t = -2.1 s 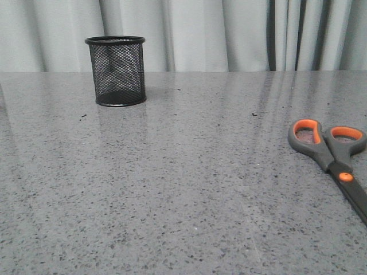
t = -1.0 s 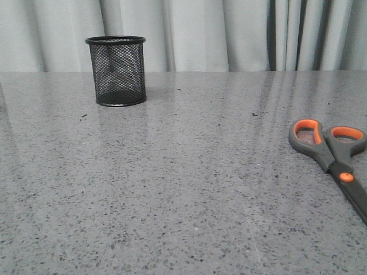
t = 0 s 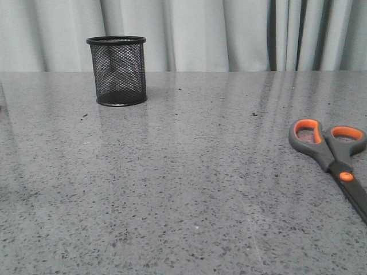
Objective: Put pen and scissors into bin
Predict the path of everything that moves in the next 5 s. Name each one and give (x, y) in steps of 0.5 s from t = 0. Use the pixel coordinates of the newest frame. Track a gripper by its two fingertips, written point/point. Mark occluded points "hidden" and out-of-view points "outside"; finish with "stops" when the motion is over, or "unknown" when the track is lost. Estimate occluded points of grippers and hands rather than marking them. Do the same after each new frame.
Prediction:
pink pen: hidden hidden hidden hidden (47, 18) (79, 37) (112, 56) (117, 62) stops
grey and orange scissors: (335, 158) (335, 158) (335, 158) (335, 158) (335, 158) (335, 158) (335, 158) (335, 158) (335, 158) (332, 157) (300, 123)
robot's left gripper: outside outside/(7, 68) (12, 132)/(34, 125) (30, 136)/(37, 134) outside (156, 30)/(159, 28) (152, 32)/(170, 25) outside stops
robot's right gripper: outside outside outside outside outside outside outside outside (316, 125)/outside (298, 173)/(351, 175) (305, 173)/(327, 172)

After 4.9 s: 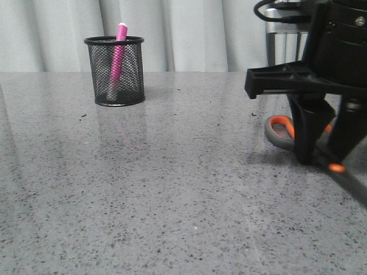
pink pen: (117, 62) (117, 62) (117, 62) (118, 62) (121, 60) (125, 59) stops
grey and orange scissors: (319, 152) (226, 8) (157, 4) (103, 5) (111, 31) (109, 36) stops
robot's right gripper: (307, 175)/(332, 174) outside outside (101, 2)/(114, 4) (104, 26)/(124, 29) outside outside stops

